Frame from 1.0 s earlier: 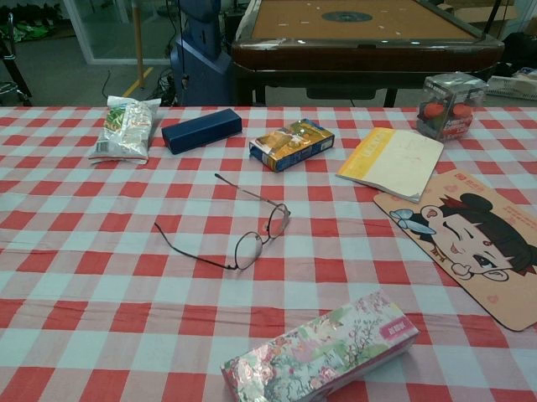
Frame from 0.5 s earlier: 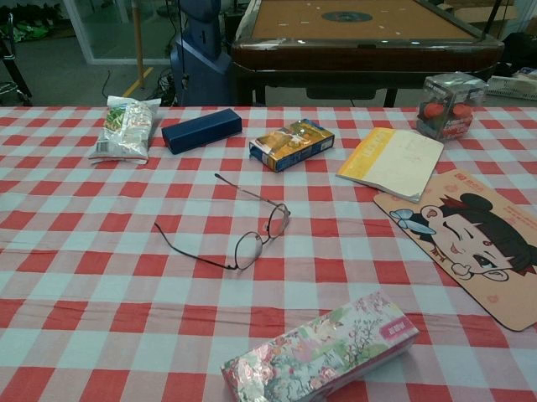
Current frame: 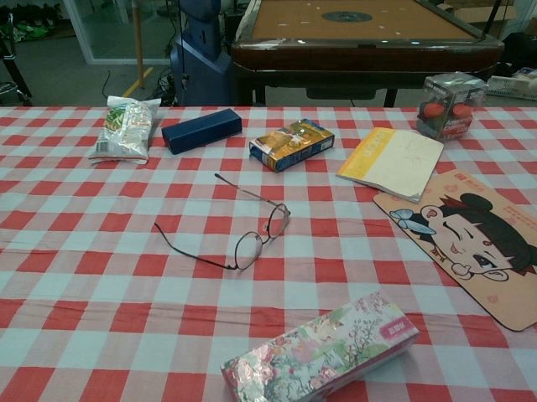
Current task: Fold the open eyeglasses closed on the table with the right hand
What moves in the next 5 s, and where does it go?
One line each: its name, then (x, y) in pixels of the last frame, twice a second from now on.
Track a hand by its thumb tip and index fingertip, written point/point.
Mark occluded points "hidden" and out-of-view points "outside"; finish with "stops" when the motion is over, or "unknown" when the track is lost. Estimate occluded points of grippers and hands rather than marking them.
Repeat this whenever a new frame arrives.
thin-framed round eyeglasses: (240, 227) (240, 227) (240, 227) (240, 227) (240, 228) (263, 233) (279, 234) (272, 234) (272, 237) (269, 247) (271, 252)
right robot hand: outside (416, 184)/(354, 146) (344, 209)/(293, 178) (320, 225)/(274, 196) (319, 235)/(274, 202) (352, 254)/(303, 223) (380, 246)/(330, 211) (389, 220)/(341, 185) (348, 214)/(302, 180) (319, 239)/(273, 209) (311, 254)/(266, 229)

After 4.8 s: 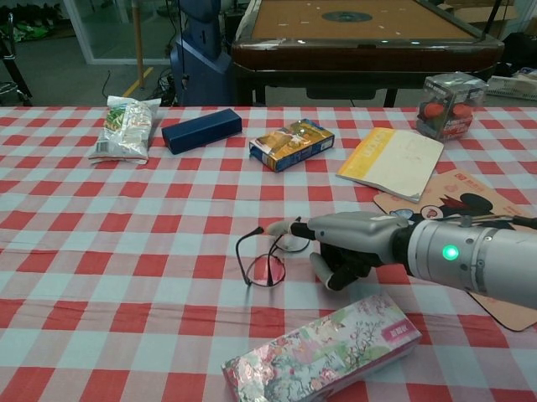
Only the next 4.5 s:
right robot hand: (313, 256)/(266, 230) (309, 251)/(265, 228) (317, 277)/(256, 251) (313, 294)/(240, 265) (273, 273)/(209, 242) (291, 258)/(241, 232) (300, 263)/(254, 239) (300, 267)/(255, 243) (327, 235)/(279, 208) (368, 189)/(315, 155)

